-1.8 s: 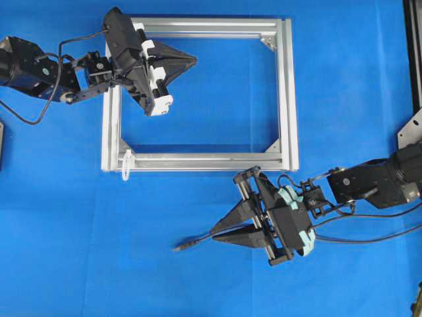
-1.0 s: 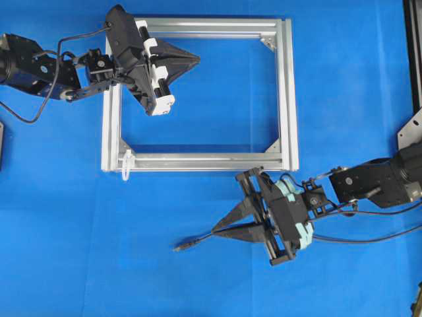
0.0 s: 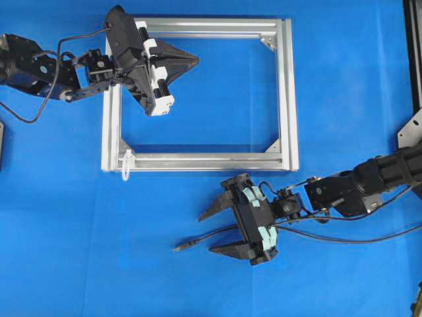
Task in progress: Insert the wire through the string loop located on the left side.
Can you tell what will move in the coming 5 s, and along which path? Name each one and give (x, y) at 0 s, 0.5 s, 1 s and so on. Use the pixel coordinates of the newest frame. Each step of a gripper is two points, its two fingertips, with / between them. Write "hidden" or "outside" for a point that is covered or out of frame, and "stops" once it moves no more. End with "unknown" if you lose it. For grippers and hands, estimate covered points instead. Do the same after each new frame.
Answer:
black wire with plug: (298, 234) (297, 232) (297, 232) (295, 231) (295, 230) (295, 230) (294, 228) (293, 221) (290, 207) (287, 194) (280, 194)
robot's right gripper: (212, 257)/(200, 216) (207, 239)/(206, 237) (206, 238)/(206, 238) (205, 235)/(205, 235) (205, 234)/(205, 234) (205, 234)/(205, 234) (205, 234)/(205, 233) (201, 217)/(200, 217) (194, 159)/(194, 158) (193, 158)/(193, 157) (174, 160)/(174, 159)

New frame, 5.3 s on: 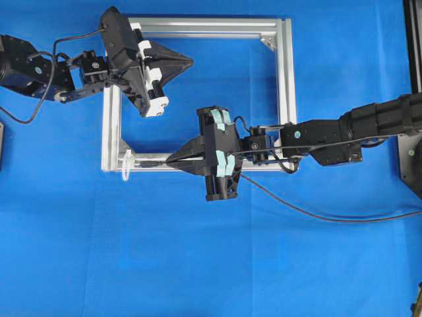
black wire with plug: (276, 197) (276, 197) (276, 197) (276, 197) (276, 197) (272, 199) (263, 201) (258, 203) stops
robot's left gripper: (193, 61)/(194, 63) (193, 61)/(194, 63) (192, 61)/(193, 63) (193, 60)/(194, 63) (192, 61)/(193, 63) (193, 60)/(194, 63) (193, 60)/(194, 63) (192, 59)/(193, 62) (192, 60)/(193, 63) (150, 61)/(151, 64) (119, 64)/(120, 67)
robot's right gripper: (170, 162)/(170, 162) (170, 162)/(170, 162) (170, 163)/(170, 163) (170, 163)/(170, 162) (169, 162)/(169, 162) (164, 162)/(164, 162) (140, 163)/(140, 163) (133, 166)/(133, 166) stops

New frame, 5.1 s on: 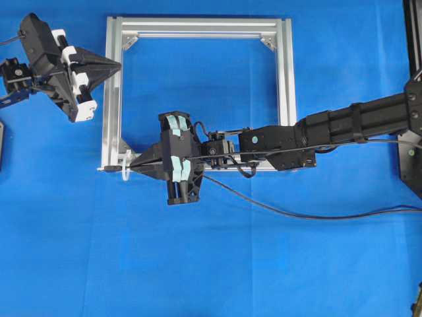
robot's left gripper: (119, 64)/(120, 67) (123, 94)/(123, 97) (115, 150)/(114, 153) (107, 161)/(106, 164) (108, 158)/(106, 171) (111, 141)/(104, 188) (115, 147)/(109, 190) (116, 147)/(110, 190) (116, 147)/(110, 190) (116, 147)/(110, 190) (114, 164)/(113, 171)

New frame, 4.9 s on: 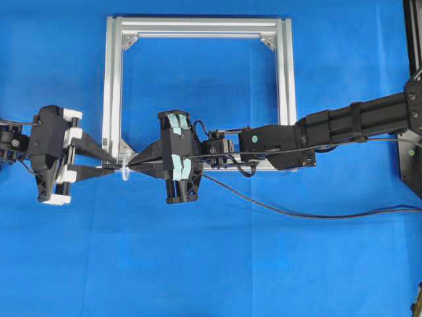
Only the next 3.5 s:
black wire with plug: (257, 203) (257, 203) (256, 203) (243, 206) (232, 207) (234, 209) (244, 210) (246, 210)
robot's left gripper: (114, 161)/(112, 174) (114, 164)/(113, 170) (111, 164)/(110, 170) (82, 164)/(81, 170) (61, 161)/(60, 167) (62, 163)/(61, 170) (65, 150)/(59, 184) (65, 142)/(56, 180)
robot's right gripper: (131, 165)/(131, 165) (131, 168)/(131, 163) (132, 190)/(132, 145) (136, 192)/(136, 146) (136, 196)/(136, 150) (136, 196)/(135, 150) (135, 196)/(134, 149) (129, 179)/(129, 126)

